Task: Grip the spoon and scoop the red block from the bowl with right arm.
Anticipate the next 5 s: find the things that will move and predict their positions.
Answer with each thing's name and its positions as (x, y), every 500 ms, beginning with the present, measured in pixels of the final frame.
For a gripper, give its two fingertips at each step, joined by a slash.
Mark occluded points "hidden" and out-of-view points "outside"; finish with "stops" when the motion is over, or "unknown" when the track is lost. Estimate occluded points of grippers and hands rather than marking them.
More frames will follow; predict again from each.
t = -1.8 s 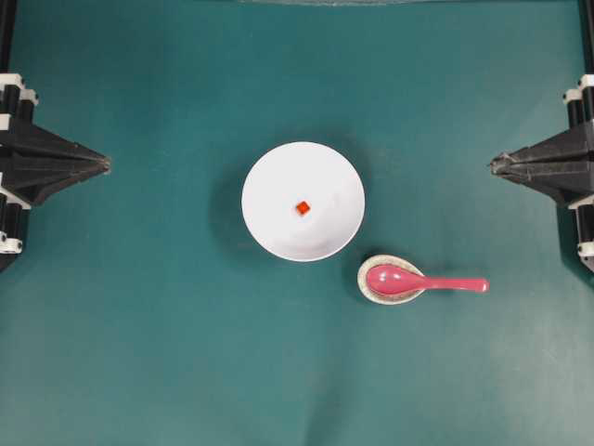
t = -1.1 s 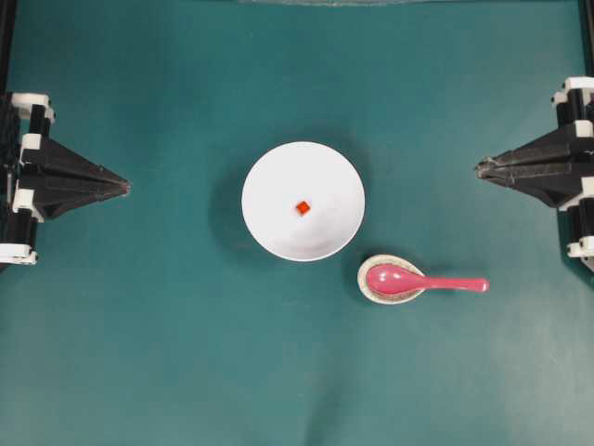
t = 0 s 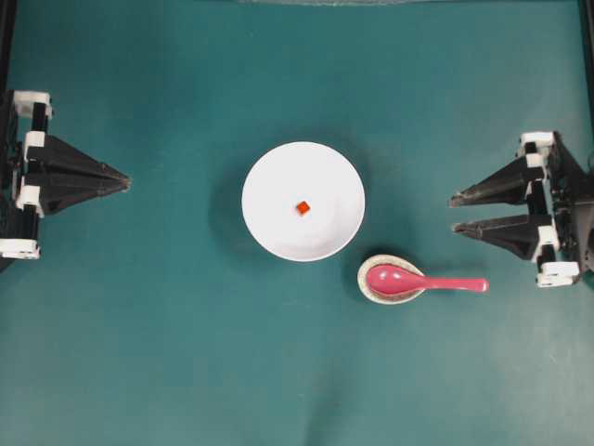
robot's right gripper: (461, 241)/(455, 188) (451, 275)/(448, 228) (440, 301)/(441, 255) (440, 303)/(441, 256) (443, 301)/(445, 255) (443, 300)/(444, 254) (442, 299)/(444, 253) (443, 297)/(444, 259) (443, 295)/(443, 261) (442, 296)/(443, 261) (449, 290)/(449, 260)

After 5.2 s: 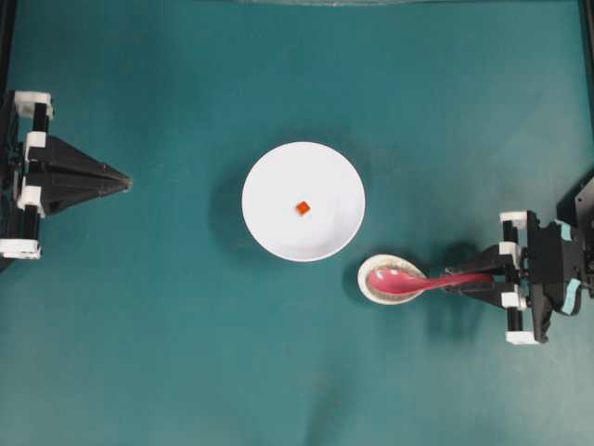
pink spoon: (427, 281) (424, 283) (419, 281) (419, 280) (418, 279) (418, 279) (418, 279) (418, 279) (418, 277) (421, 276) (419, 263)
robot's right gripper: (449, 292)/(449, 263) (448, 306)/(448, 261) (447, 310)/(447, 262) (437, 304)/(440, 257) (428, 296)/(434, 250) (434, 296)/(439, 249) (435, 298)/(440, 251) (436, 295)/(440, 256) (437, 292)/(439, 260) (441, 293)/(443, 260) (442, 282)/(443, 247)

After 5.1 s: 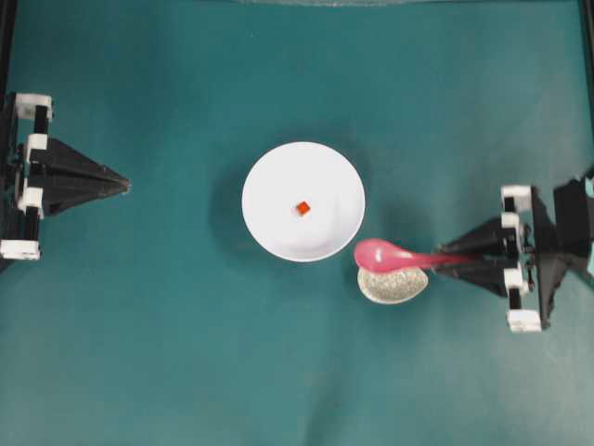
pink spoon: (417, 257) (392, 207) (364, 168) (324, 187) (323, 191) (345, 188) (346, 199) (341, 203) (329, 203) (311, 199) (299, 196)
small red block: (303, 208) (303, 208) (303, 208) (303, 208) (303, 208) (303, 208) (303, 208) (300, 208) (289, 205) (274, 200) (263, 196)
robot's left gripper: (136, 183)/(136, 192) (136, 184)/(136, 192) (136, 184)/(136, 193) (130, 176)/(130, 185) stops
robot's right gripper: (440, 276)/(441, 241) (418, 226)/(421, 191) (393, 182)/(399, 149) (354, 194)/(356, 162) (342, 199)/(349, 169) (365, 202)/(373, 170) (358, 207)/(366, 176) (358, 208)/(365, 177) (347, 209)/(354, 179) (321, 203)/(328, 172) (312, 200)/(320, 169)

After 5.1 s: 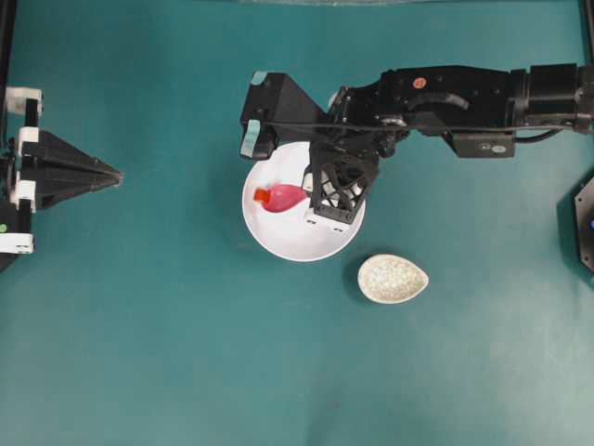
pink spoon: (297, 195) (296, 194) (315, 195) (318, 196) (322, 198) (342, 200) (336, 200) (317, 198) (292, 190) (290, 185) (298, 186)
small red block: (261, 195) (264, 195) (278, 197) hidden hidden (299, 205) (295, 205) (280, 201) (257, 191) (253, 186) (260, 185)
robot's right gripper: (309, 200)/(317, 169) (304, 198)/(312, 167) (325, 200)/(332, 169) (322, 201)/(330, 170) (334, 204)/(341, 173) (357, 205)/(363, 172) (352, 205)/(359, 174) (328, 203)/(335, 173) (299, 195)/(307, 164) (305, 189)/(314, 158) (308, 192)/(317, 161)

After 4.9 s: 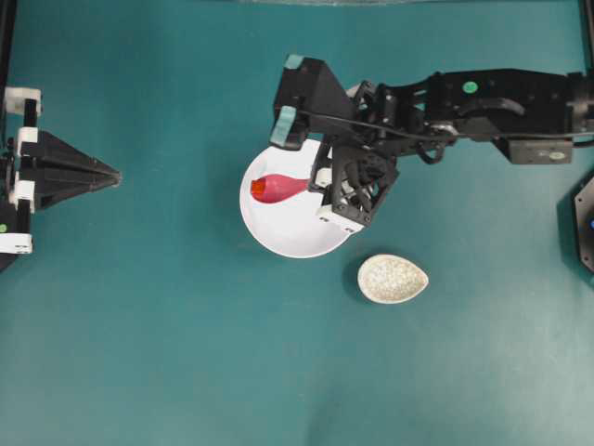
pink spoon: (297, 187) (304, 181) (325, 186) (325, 183) (323, 177) (320, 171) (320, 166) stops
small red block: (258, 187) (267, 179) (292, 184) (291, 180) (288, 174) (284, 168) (284, 163) stops
robot's right gripper: (308, 194)/(317, 162) (317, 190)/(326, 158) (346, 200)/(353, 167) (348, 199)/(354, 167) (346, 191)/(352, 156) (342, 188)/(348, 153) (349, 180)/(355, 144) stops

